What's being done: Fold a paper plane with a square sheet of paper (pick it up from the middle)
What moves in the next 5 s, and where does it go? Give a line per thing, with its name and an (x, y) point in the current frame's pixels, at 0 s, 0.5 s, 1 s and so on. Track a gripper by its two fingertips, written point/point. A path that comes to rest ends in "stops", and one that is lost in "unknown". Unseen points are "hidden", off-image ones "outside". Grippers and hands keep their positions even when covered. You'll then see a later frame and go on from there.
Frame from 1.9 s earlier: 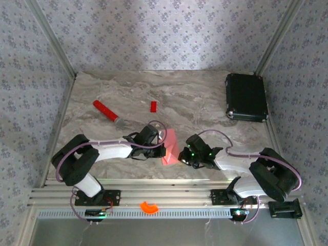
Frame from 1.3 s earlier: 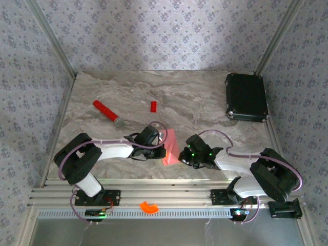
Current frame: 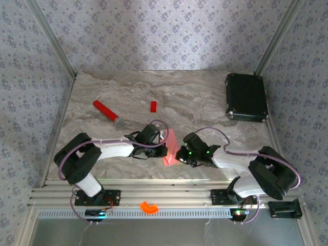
pink folded paper: (170, 147) (171, 147) (171, 147) (172, 146) (172, 146) (173, 147) (174, 147) (176, 147) stops

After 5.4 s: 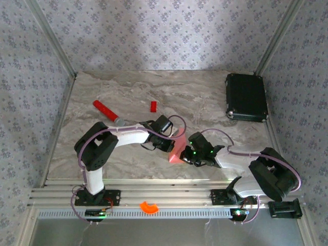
robot's right gripper: (181, 158)/(182, 158) (181, 158)/(181, 158) (181, 158)/(181, 158) (181, 158)/(181, 158) (181, 158)/(181, 158) (181, 149)/(181, 149) (179, 148)/(179, 148) (181, 151)/(181, 151) (187, 147)/(188, 147) (186, 140)/(186, 140) (192, 143)/(192, 143)

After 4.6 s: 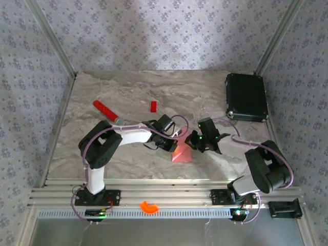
robot's left gripper: (174, 149)/(174, 149) (175, 150)/(175, 150) (175, 149)/(175, 149) (173, 148)/(176, 149) (171, 145)/(171, 145) (180, 157)/(180, 157) (176, 162)/(176, 162) (176, 158)/(176, 158) (174, 158)/(174, 158) (172, 161)/(172, 161) (172, 162)/(172, 162)
robot's right gripper: (186, 142)/(186, 142) (192, 142)/(192, 142) (181, 151)/(182, 151) (181, 151)/(181, 151) (181, 151)/(181, 151) (181, 151)/(181, 151) (181, 151)/(181, 151) (181, 151)/(181, 151) (181, 151)/(181, 151) (177, 153)/(177, 153) (186, 149)/(186, 149)

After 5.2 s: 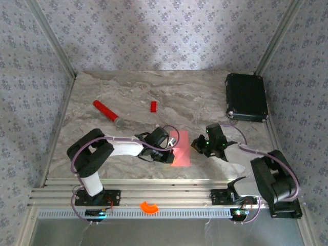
robot's left gripper: (172, 161)/(172, 161) (172, 162)/(172, 162) (172, 162)/(172, 162) (172, 162)/(172, 162) (171, 162)/(171, 162) (180, 156)/(180, 156) (171, 165)/(171, 165) (168, 167)/(168, 167) (170, 158)/(170, 158) (170, 163)/(170, 163) (170, 164)/(170, 164)
robot's right gripper: (192, 145)/(192, 146) (187, 150)/(188, 150) (192, 146)/(192, 146) (186, 147)/(186, 147) (182, 150)/(182, 150) (182, 150)/(182, 150) (181, 151)/(181, 151) (181, 150)/(181, 151) (182, 150)/(182, 150) (183, 151)/(183, 151) (180, 154)/(180, 155)

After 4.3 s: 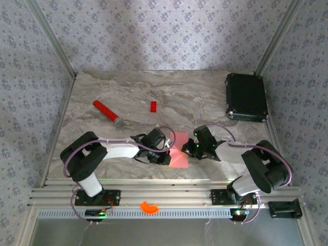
robot's left gripper: (170, 162)/(170, 162) (170, 164)/(170, 164) (171, 163)/(171, 163) (169, 160)/(169, 160) (172, 150)/(172, 150) (171, 152)/(171, 152) stops
robot's right gripper: (182, 151)/(183, 151) (180, 149)/(181, 149) (183, 153)/(183, 153) (186, 149)/(190, 152) (183, 162)/(189, 165) (181, 160)/(187, 164) (181, 161)/(187, 165) (176, 158)/(182, 162) (180, 147)/(186, 151) (183, 149)/(187, 153) (183, 150)/(185, 151)

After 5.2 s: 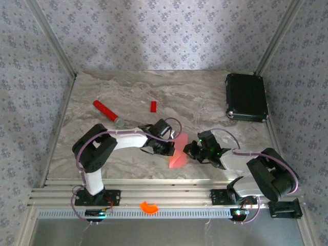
pink folded paper: (178, 150) (181, 147) (183, 143) (177, 145) (170, 148) (171, 146) (195, 142) (182, 146) (169, 149) (163, 150) (163, 150)
robot's left gripper: (173, 154)/(173, 154) (155, 142)/(162, 142) (129, 146)/(137, 143) (114, 152)/(122, 146) (113, 155)/(121, 148) (113, 155)/(121, 149) (114, 154)/(123, 148) (111, 155)/(120, 148) (113, 155)/(121, 149) (136, 155)/(142, 152) (147, 155)/(155, 151)
robot's right gripper: (184, 150)/(184, 150) (181, 144)/(181, 144) (184, 138)/(184, 138) (184, 142)/(184, 142) (164, 148)/(164, 148) (168, 145)/(168, 145) (195, 135)/(196, 135) (168, 144)/(168, 143) (153, 153)/(160, 151) (169, 147)/(170, 147) (169, 150)/(170, 150)

